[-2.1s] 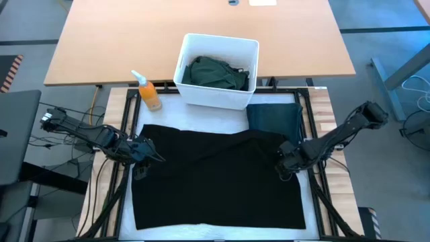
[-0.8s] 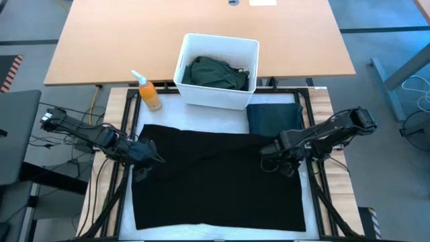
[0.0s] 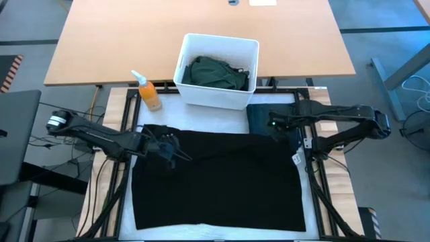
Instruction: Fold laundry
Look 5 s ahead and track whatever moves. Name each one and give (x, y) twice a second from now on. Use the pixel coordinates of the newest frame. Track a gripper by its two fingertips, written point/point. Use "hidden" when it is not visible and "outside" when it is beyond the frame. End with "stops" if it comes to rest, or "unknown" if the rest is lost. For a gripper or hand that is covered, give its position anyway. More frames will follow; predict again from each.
robot's left gripper: (179, 143)/(180, 148) (177, 156)/(178, 161) (174, 156)/(174, 161) (171, 192)/(169, 197) (172, 203)/(170, 209) (176, 208)/(174, 214) (160, 220)/(159, 226) (148, 226)/(148, 232) (150, 221)/(150, 227) (150, 217)/(150, 217) (154, 214)/(154, 214)
robot's right gripper: (280, 129)/(286, 123) (271, 139)/(277, 133) (264, 178)/(266, 170) (268, 215)/(266, 206) (286, 235)/(284, 225) (298, 240)/(297, 230) (297, 233)/(297, 230) (298, 231)/(298, 230) (297, 231)/(297, 231) (301, 229)/(301, 229) (307, 216)/(307, 216)

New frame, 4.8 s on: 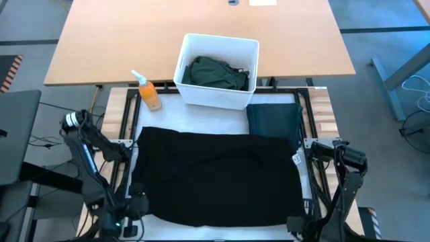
black garment: (218, 179) (218, 178) (218, 169) (216, 161) (216, 155) (216, 154) (216, 154) (216, 154) (213, 168) (210, 181) (210, 184)
robot's left gripper: (152, 213)/(152, 213) (151, 209)/(151, 209) (141, 180)/(141, 180) (151, 158)/(151, 158) (148, 136)/(148, 136) (151, 132)/(152, 134) (177, 163)/(177, 167) (182, 169)/(182, 171) (179, 177)/(179, 177) (168, 197)/(168, 197) (165, 194)/(165, 194)
robot's right gripper: (304, 220)/(304, 219) (306, 211)/(306, 211) (291, 192)/(291, 192) (296, 158)/(296, 157) (295, 134)/(295, 134) (296, 125)/(300, 119) (271, 154)/(273, 145) (261, 167)/(261, 167) (262, 185)/(263, 185) (276, 210)/(277, 209) (276, 203)/(277, 203)

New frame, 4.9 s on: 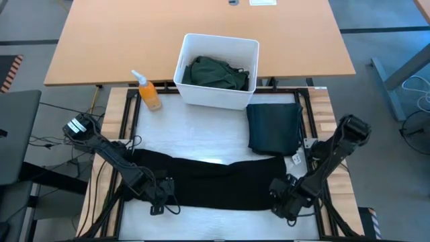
black garment: (208, 183) (223, 188) (226, 185) (228, 182) (231, 179) stops
robot's left gripper: (165, 195)/(165, 195) (174, 178)/(174, 178) (179, 159)/(179, 159) (182, 152)/(182, 152) (163, 151)/(163, 151) (158, 148)/(158, 148) (157, 148)/(157, 148) (156, 145)/(156, 145) (172, 139)/(172, 139) (165, 139)/(165, 139) (160, 141)/(160, 141)
robot's right gripper: (275, 198)/(275, 198) (280, 221)/(280, 221) (282, 204)/(282, 203) (295, 209)/(296, 208) (273, 208)/(273, 207) (238, 213)/(238, 212) (235, 218)/(235, 218) (245, 230)/(244, 229) (234, 219)/(234, 218) (219, 202)/(219, 202) (210, 184)/(211, 184)

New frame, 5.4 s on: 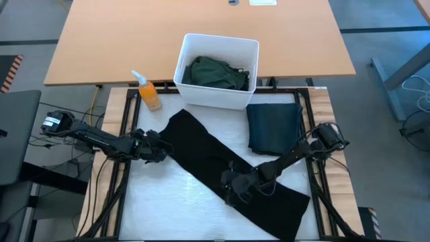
black garment: (229, 179) (230, 183) (232, 184) (232, 184) (232, 184) (228, 179) (220, 171) (220, 171) (220, 171) (217, 171) (214, 171)
robot's left gripper: (161, 140)/(161, 140) (160, 141)/(160, 141) (159, 142)/(159, 142) (164, 141)/(164, 141) (187, 145)/(187, 145) (214, 150)/(214, 150) (207, 138)/(207, 138) (216, 150)/(216, 150) (193, 167)/(193, 167) (193, 171)/(193, 171) (220, 208)/(220, 208)
robot's right gripper: (215, 186)/(215, 185) (218, 197)/(218, 197) (220, 200)/(220, 199) (222, 184)/(222, 183) (228, 182)/(228, 181) (240, 180)/(240, 180) (250, 189)/(250, 188) (264, 184)/(265, 183) (280, 195)/(280, 195) (279, 204)/(279, 203) (273, 199)/(273, 198)

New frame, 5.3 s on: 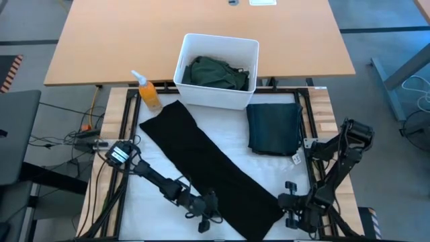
black garment: (212, 171) (213, 173) (214, 174) (215, 175) (215, 175) (215, 175) (215, 175) (215, 175) (215, 175) (214, 179) (214, 182)
robot's left gripper: (219, 216)/(219, 216) (215, 217)/(215, 217) outside (252, 240)/(252, 240) outside outside outside (256, 241)/outside outside outside outside
robot's right gripper: (277, 208)/(277, 208) (276, 217)/(276, 216) (273, 221)/(273, 221) (275, 218)/(275, 217) outside/(274, 240) outside/(261, 238) outside/(267, 241) outside/(269, 241) outside/(270, 240) outside outside/(275, 240)

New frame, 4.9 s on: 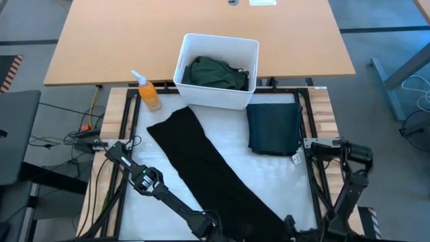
black garment: (214, 182) (214, 182) (214, 182) (214, 182) (214, 182) (216, 187) (216, 185) (215, 183) (222, 185) (234, 190) (236, 190)
robot's left gripper: outside outside outside outside outside outside outside (208, 188)/(208, 188) (226, 179)/(226, 179) (248, 198)/(248, 198) (248, 192)/(248, 192)
robot's right gripper: outside/(278, 241) outside/(272, 241) outside/(272, 240) outside/(266, 233) (267, 238)/(266, 236) outside (267, 220)/(266, 219) (256, 211)/(256, 210) (283, 227)/(282, 226) (298, 233)/(298, 232) (280, 213)/(280, 211)

